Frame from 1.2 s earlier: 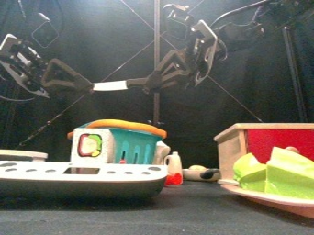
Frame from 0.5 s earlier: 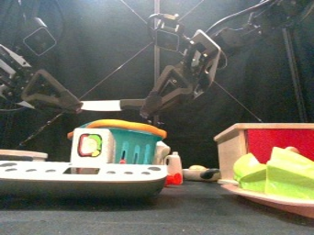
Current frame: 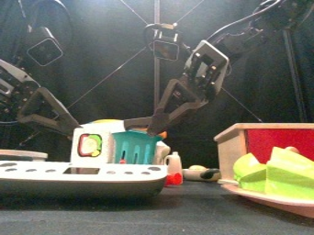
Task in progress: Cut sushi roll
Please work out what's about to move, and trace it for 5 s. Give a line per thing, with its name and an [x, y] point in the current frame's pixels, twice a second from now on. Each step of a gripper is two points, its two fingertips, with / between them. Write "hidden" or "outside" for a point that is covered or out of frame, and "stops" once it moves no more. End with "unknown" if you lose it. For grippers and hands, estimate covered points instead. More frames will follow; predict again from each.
toy knife with white blade and dark handle: [118, 125] [118, 128] [118, 131] [118, 131] [118, 131] stops
right gripper: [149, 133]/[152, 131] [148, 136]/[151, 134] [148, 140]/[151, 138] [148, 141]/[151, 139] [148, 142]/[151, 140] [148, 143]/[151, 141] stops

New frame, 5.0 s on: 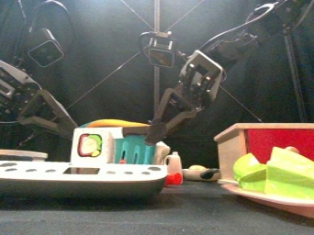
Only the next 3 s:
toy knife with white blade and dark handle: [116, 132] [116, 133] [116, 137] [116, 145] [115, 152] [116, 154] [118, 155]
left gripper: [79, 135]/[78, 133] [79, 136]/[78, 133] [78, 140]/[78, 138] [77, 149]/[76, 146] [75, 157]/[75, 154] [76, 159]/[76, 156] [81, 159]/[81, 157]
right gripper: [146, 143]/[149, 141] [146, 144]/[149, 142] [146, 148]/[149, 146] [146, 155]/[149, 153] [147, 161]/[150, 160] stops

